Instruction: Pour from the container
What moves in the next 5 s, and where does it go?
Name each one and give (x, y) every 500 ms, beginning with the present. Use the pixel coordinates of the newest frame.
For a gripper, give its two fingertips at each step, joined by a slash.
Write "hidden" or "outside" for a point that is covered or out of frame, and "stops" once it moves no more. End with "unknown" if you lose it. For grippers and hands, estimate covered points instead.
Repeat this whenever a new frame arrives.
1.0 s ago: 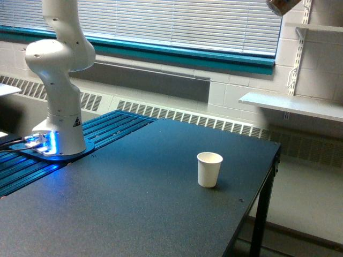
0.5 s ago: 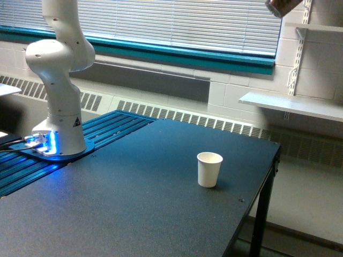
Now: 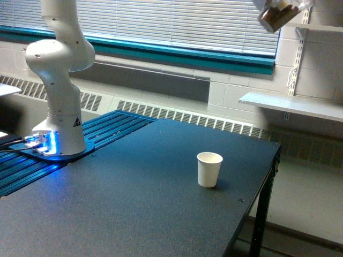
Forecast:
clear plastic jar: (282, 11) (263, 28) (238, 57) (214, 84) (206, 96) (198, 107) (192, 114) (187, 120) (184, 123) (183, 126) (184, 128)
brown nuts: (277, 19) (256, 40) (230, 69) (207, 95) (198, 106) (191, 117) (185, 123) (180, 128) (178, 131) (178, 132) (179, 135)
gripper: (283, 13)/(282, 14) (261, 35)/(260, 35) (236, 64)/(235, 64) (211, 93)/(210, 93) (203, 104)/(202, 104) (195, 114)/(195, 114) (189, 122)/(188, 122) (185, 126)/(184, 126) (182, 128)/(181, 128) (180, 130)/(180, 130) (181, 132)/(180, 132)

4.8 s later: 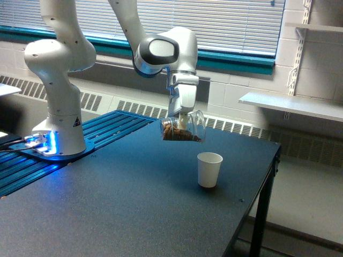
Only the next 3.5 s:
brown nuts: (178, 134) (179, 136) (182, 138) (185, 140) (187, 141) (189, 141) (192, 142) (195, 142)

